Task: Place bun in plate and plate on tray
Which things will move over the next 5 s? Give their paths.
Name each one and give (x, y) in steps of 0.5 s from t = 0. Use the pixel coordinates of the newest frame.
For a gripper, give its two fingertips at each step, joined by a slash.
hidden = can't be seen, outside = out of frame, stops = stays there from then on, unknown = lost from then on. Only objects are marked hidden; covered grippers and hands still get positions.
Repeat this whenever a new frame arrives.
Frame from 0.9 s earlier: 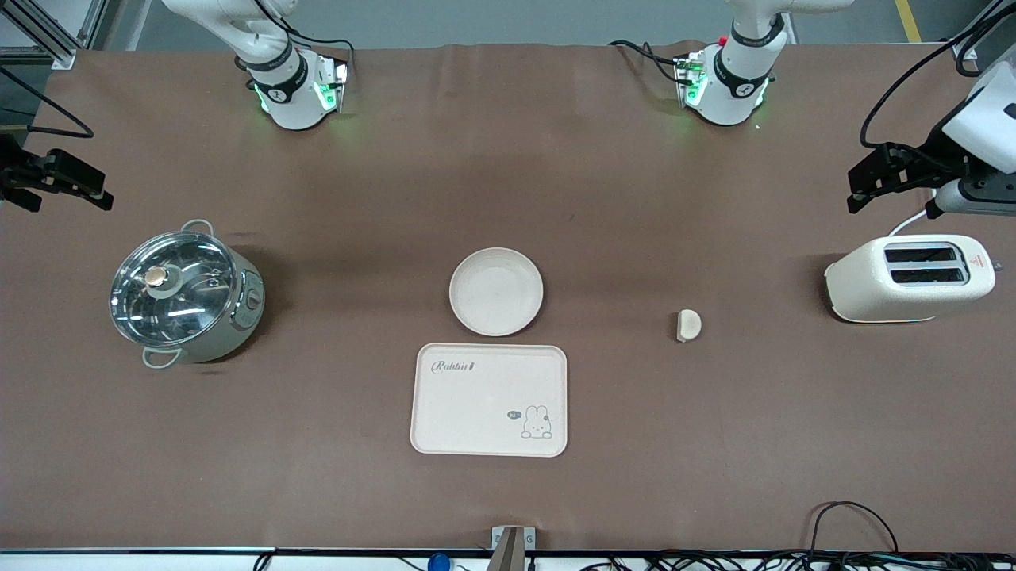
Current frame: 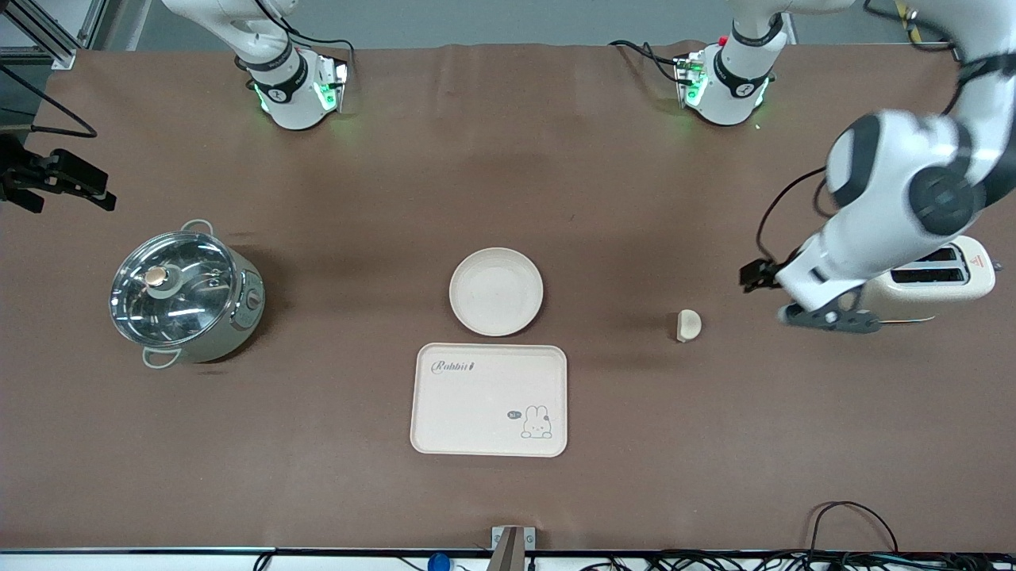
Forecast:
small white bun: (689, 325) (689, 325) (692, 328) (673, 329) hidden hidden (495, 289) (495, 289) (495, 289) (500, 295) (497, 331)
round cream plate: (495, 292) (495, 292) (495, 292) (495, 292) (495, 292) (495, 292) (495, 292) (495, 292) (495, 292) (500, 299) (498, 336)
robot's left gripper: (750, 287)/(803, 293) (698, 316)/(742, 321) (681, 319)/(716, 322) (674, 322)/(682, 322) (582, 285)/(587, 284) (499, 271)/(506, 269) (494, 293)/(527, 282) (559, 322)/(604, 313) (706, 322)/(763, 325) (846, 227)/(918, 238) (851, 208)/(922, 213)
robot's right gripper: (46, 207)/(112, 206) (66, 227)/(130, 224) (161, 270)/(212, 265) (256, 279)/(302, 272) (357, 270)/(400, 267) (410, 281)/(447, 282) (423, 284)/(456, 287) (438, 284)/(457, 286) (451, 286)/(452, 286) (456, 289)/(457, 289) (459, 320)/(461, 320)

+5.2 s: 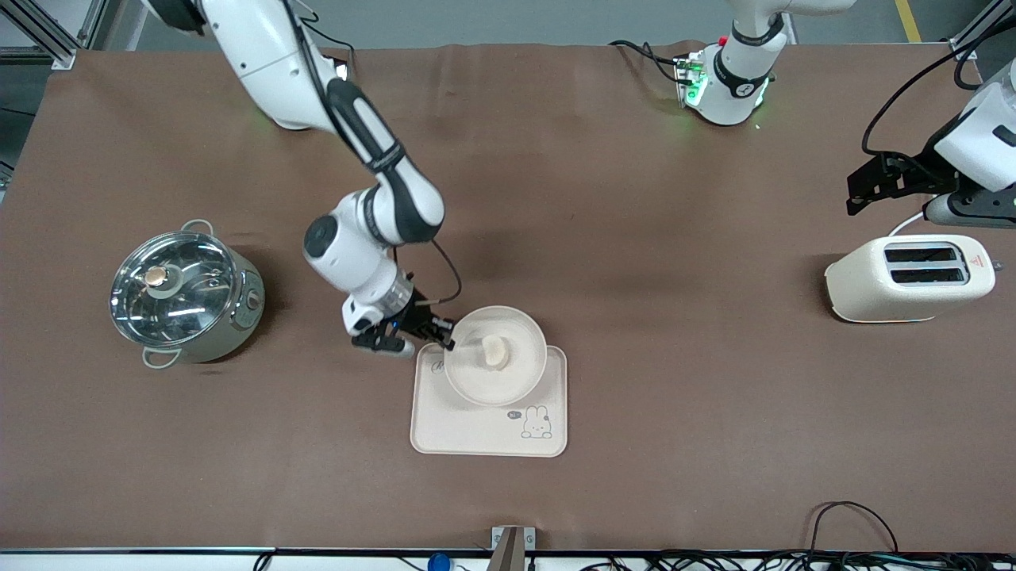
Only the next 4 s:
small white bun: (494, 351) (483, 369) (492, 378) (492, 390) stops
round cream plate: (495, 355) (486, 373) (492, 382) (492, 393) stops
robot's left gripper: (850, 211)/(920, 216) (858, 225)/(928, 228) (863, 233)/(933, 235) stops
robot's right gripper: (449, 346)/(451, 347) (440, 373)/(442, 372) (445, 385)/(446, 385) (444, 393)/(448, 393) (423, 385)/(454, 385) (348, 349)/(389, 347) (168, 237)/(219, 236) (51, 149)/(116, 152) (39, 152)/(104, 155)

